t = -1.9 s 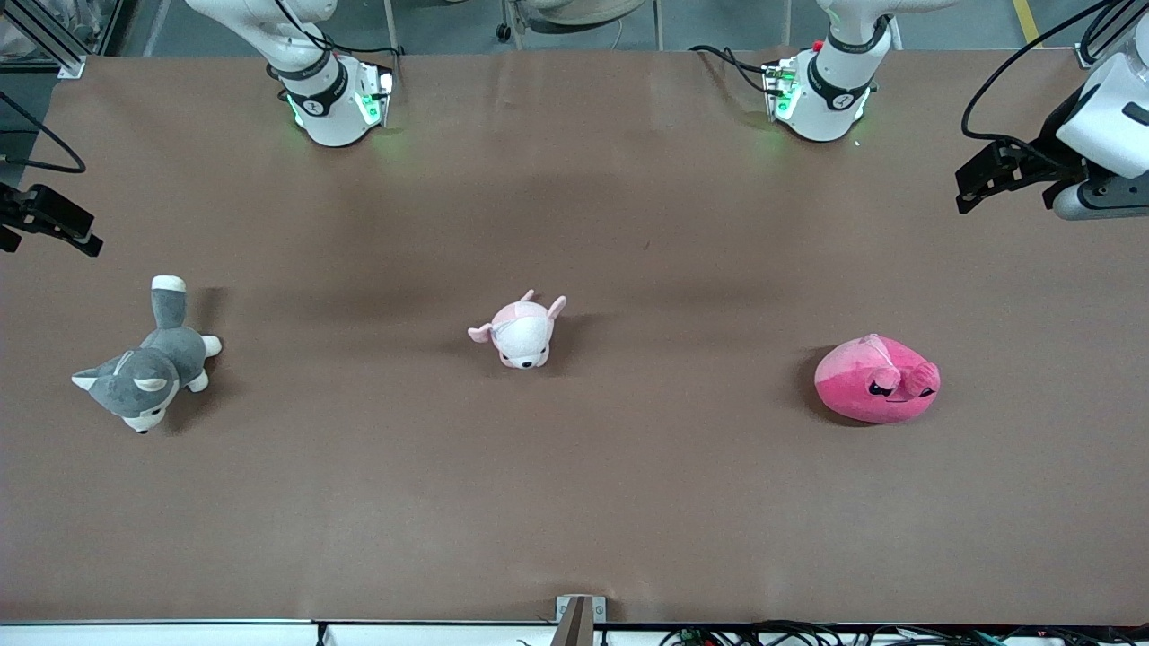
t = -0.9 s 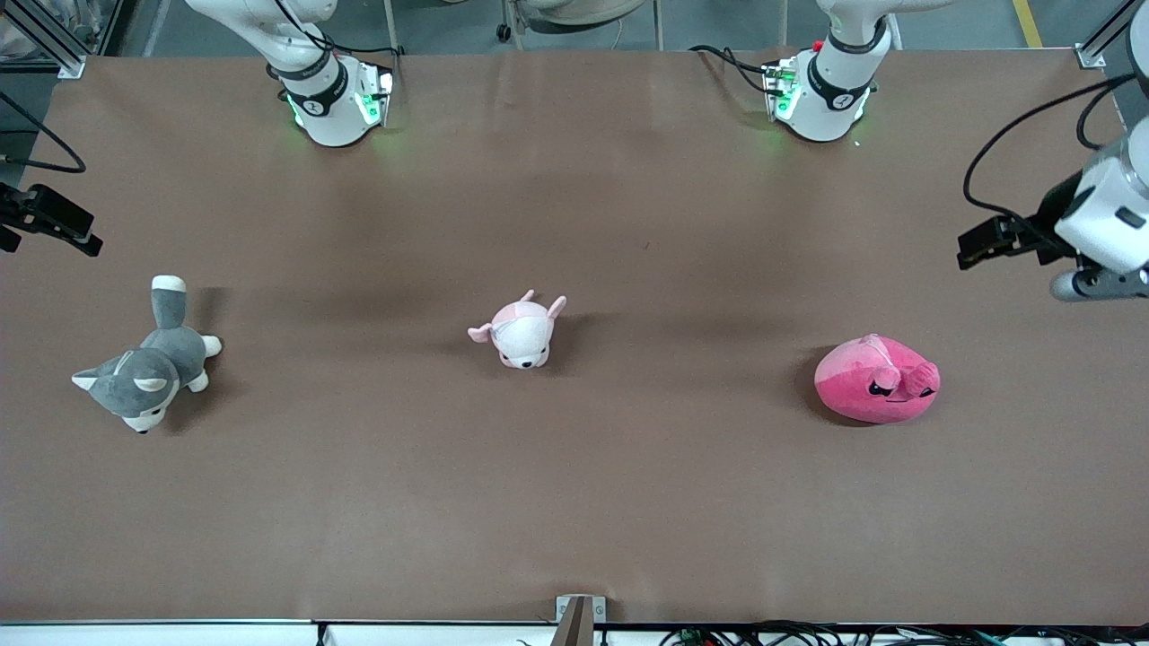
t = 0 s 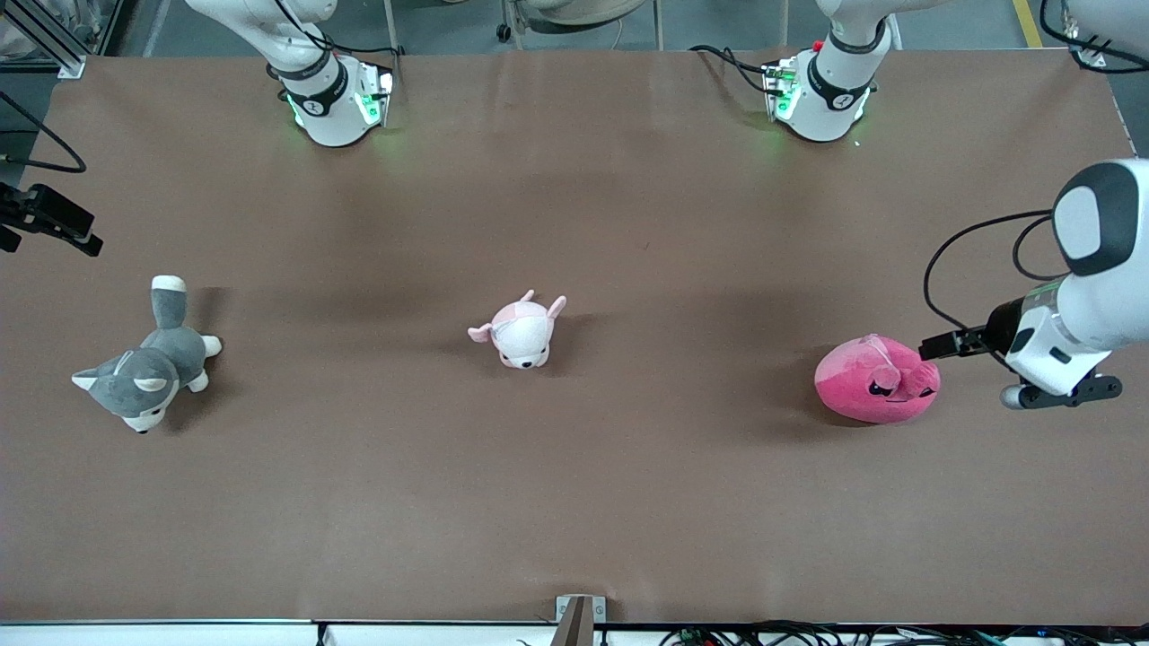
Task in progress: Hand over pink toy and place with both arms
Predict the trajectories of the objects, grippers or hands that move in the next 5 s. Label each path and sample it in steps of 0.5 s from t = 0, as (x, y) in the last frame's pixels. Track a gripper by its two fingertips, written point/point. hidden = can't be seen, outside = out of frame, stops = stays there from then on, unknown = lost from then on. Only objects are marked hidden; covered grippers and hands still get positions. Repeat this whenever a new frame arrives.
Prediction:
round bright pink plush toy: (876, 379) (876, 379) (877, 379) (887, 385) (857, 374) (766, 324) (636, 272) (497, 245) (423, 235) (417, 239) (414, 236)
robot's left gripper: (926, 353)/(982, 346) (919, 378)/(964, 369) (917, 380)/(951, 373) (928, 379)/(933, 378) (907, 353)/(911, 352) (795, 294)/(800, 293) (638, 223)/(644, 221) (501, 202)/(506, 201) (423, 197)/(429, 196) (412, 203)/(417, 202) (406, 197)/(411, 196)
robot's right gripper: (19, 245)/(95, 250) (18, 245)/(94, 250) (6, 255)/(84, 260) (17, 259)/(94, 264) (19, 260)/(96, 265) (20, 260)/(97, 265) (21, 261)/(98, 265) (81, 263)/(149, 261) (218, 249)/(264, 235) (290, 252)/(325, 243) (324, 247)/(360, 238)

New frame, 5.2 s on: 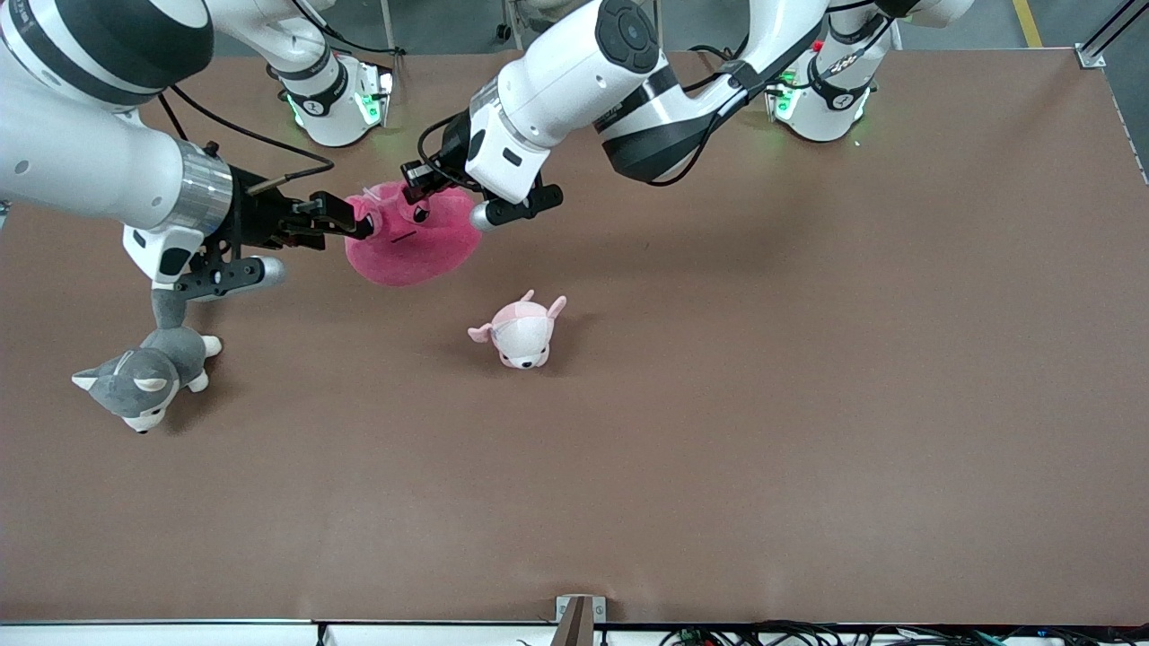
round bright pink plush toy: (413, 235) (413, 238) (414, 240) (414, 239) (395, 247) (344, 268) (329, 311) (312, 336) (329, 348) stops
robot's left gripper: (406, 198)/(411, 196) (407, 204)/(411, 203) (406, 206)/(411, 204) (406, 205)/(410, 204) (400, 214)/(423, 208) (487, 281)/(542, 264) (711, 374)/(770, 355) (867, 351)/(938, 340) (907, 268)/(988, 262) (931, 195)/(1012, 190) (935, 183)/(1015, 176)
robot's right gripper: (326, 242)/(363, 232) (346, 230)/(385, 218) (346, 227)/(383, 216) (361, 217)/(368, 215) (356, 210)/(363, 208) (291, 233)/(298, 232) (266, 283)/(272, 284) (272, 320)/(277, 321) (287, 333)/(292, 334) (293, 339)/(297, 339) (292, 344)/(297, 345)

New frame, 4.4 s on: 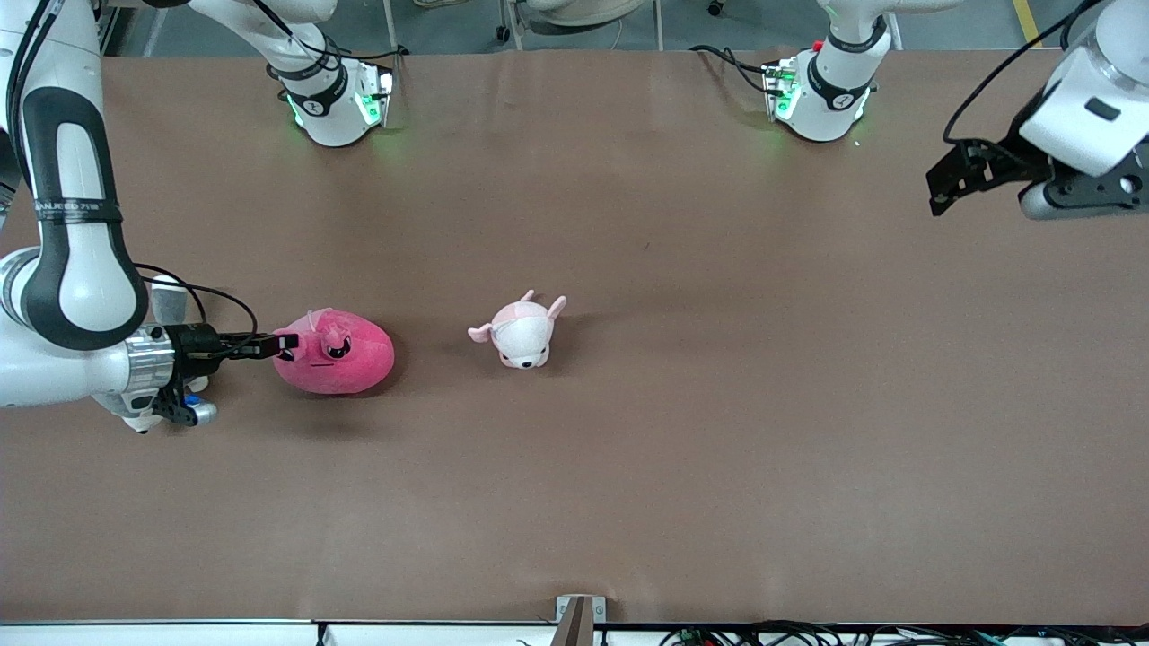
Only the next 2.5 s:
robot's left gripper: (935, 212)/(1016, 206) (937, 180)/(1018, 173) (926, 192)/(1004, 186) (920, 203)/(996, 198) (912, 213)/(987, 209) (911, 213)/(986, 209)
robot's right gripper: (292, 338)/(296, 339) (294, 344)/(298, 344) (254, 355)/(276, 356) (121, 316)/(172, 312) (18, 277)/(91, 277) outside/(69, 286)

